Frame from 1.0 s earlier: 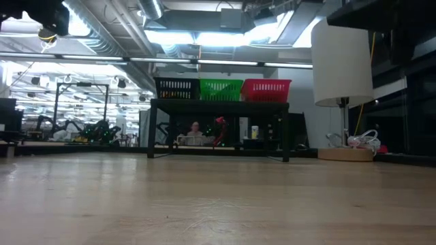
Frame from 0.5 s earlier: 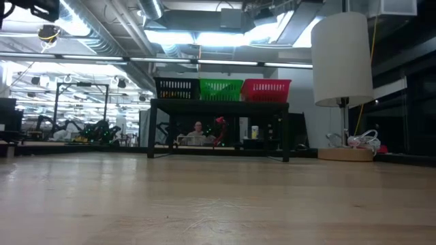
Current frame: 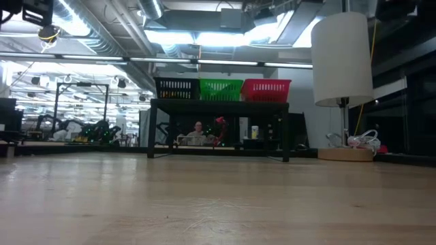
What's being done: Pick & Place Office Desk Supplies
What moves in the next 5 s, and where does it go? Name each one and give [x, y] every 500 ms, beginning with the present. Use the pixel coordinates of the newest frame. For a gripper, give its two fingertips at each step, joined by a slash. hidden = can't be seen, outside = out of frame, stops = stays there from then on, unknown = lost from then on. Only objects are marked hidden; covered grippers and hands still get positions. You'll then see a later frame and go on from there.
robot's left gripper: outside [40, 15]/outside [61, 23]/[34, 11] [62, 24]/[34, 10] [49, 20]/[15, 4] [49, 21]/[16, 4] [59, 30]/[30, 18] [59, 34]/[30, 23] stops
robot's right gripper: outside outside [374, 28]/[373, 29] outside outside/[394, 0] [394, 29]/[392, 30] [413, 21]/[410, 22] stops

